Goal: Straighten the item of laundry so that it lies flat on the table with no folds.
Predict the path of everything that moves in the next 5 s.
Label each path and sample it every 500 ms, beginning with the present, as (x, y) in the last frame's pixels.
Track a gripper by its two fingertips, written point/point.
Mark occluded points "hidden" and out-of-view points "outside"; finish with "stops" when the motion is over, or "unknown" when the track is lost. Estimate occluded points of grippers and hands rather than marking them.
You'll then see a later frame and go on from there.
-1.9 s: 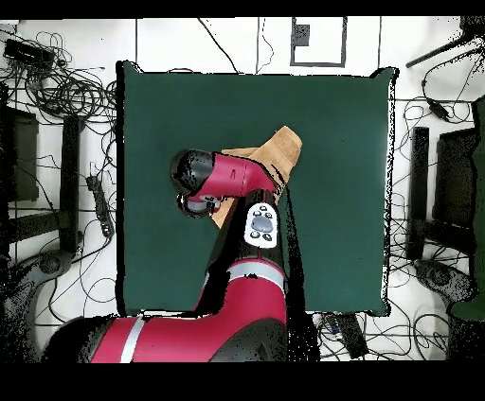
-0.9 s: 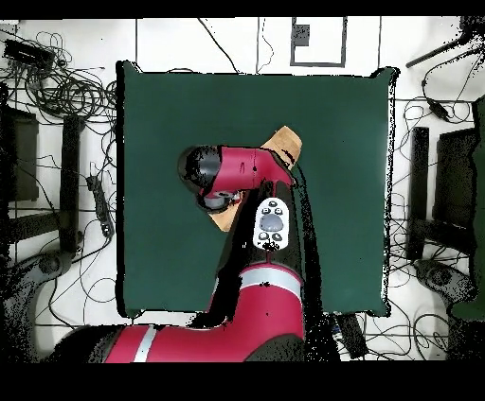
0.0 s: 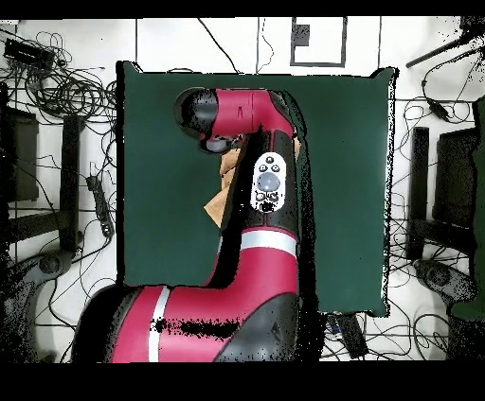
gripper: (232, 141)/(232, 141) (240, 160)/(240, 160) (250, 167)/(250, 167) (247, 163)/(247, 163) (232, 164)/(232, 164) (218, 165)/(218, 165) (222, 167)/(222, 167) (226, 166)/(226, 166) stops

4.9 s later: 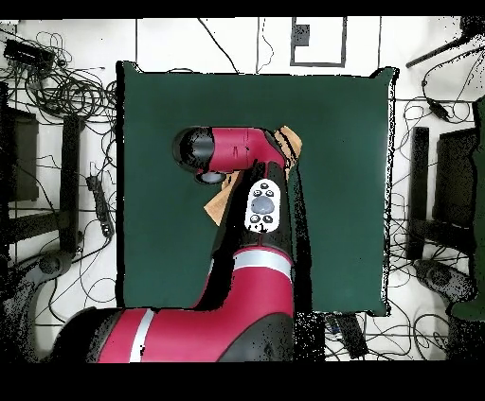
gripper: (226, 166)/(226, 166) (226, 166)/(226, 166) (226, 166)/(226, 166) (219, 167)/(233, 166) (218, 167)/(232, 166) (220, 173)/(234, 171) (220, 175)/(234, 174) (220, 175)/(234, 174) (222, 175)/(232, 174) (226, 174)/(226, 174) (226, 174)/(226, 174)

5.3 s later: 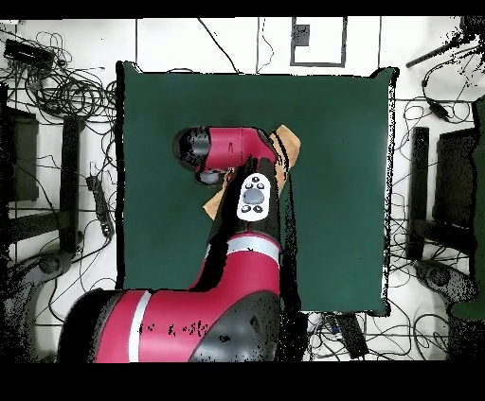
gripper: (225, 174)/(225, 174) (221, 172)/(235, 171) (234, 157)/(248, 157) (234, 148)/(250, 148) (224, 142)/(241, 142) (219, 142)/(236, 142) (217, 142)/(232, 142) (217, 143)/(231, 141) (224, 148)/(238, 147) (230, 161)/(245, 160) (238, 167)/(252, 166)

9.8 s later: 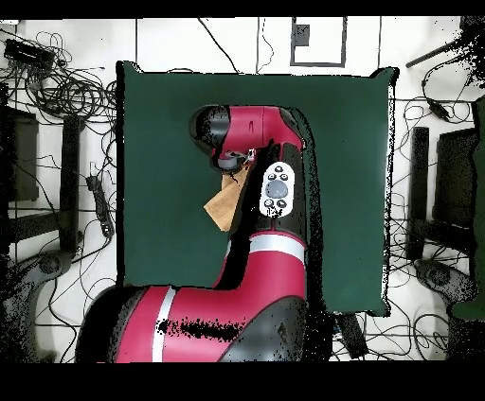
gripper: (236, 166)/(251, 165) (240, 154)/(255, 153) (245, 145)/(261, 145) (248, 146)/(263, 146) (248, 156)/(263, 156) (246, 164)/(260, 164) (243, 159)/(258, 159) (240, 155)/(255, 155) stops

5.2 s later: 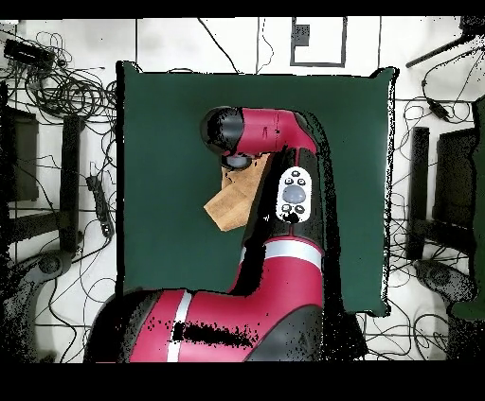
gripper: (242, 155)/(257, 155) (243, 156)/(258, 155) (243, 156)/(258, 155) (245, 157)/(259, 156) (245, 157)/(259, 156) (245, 157)/(259, 156) (245, 157)/(259, 156) (245, 157)/(259, 156) (247, 157)/(258, 156) (252, 157)/(252, 157) (252, 157)/(252, 157)

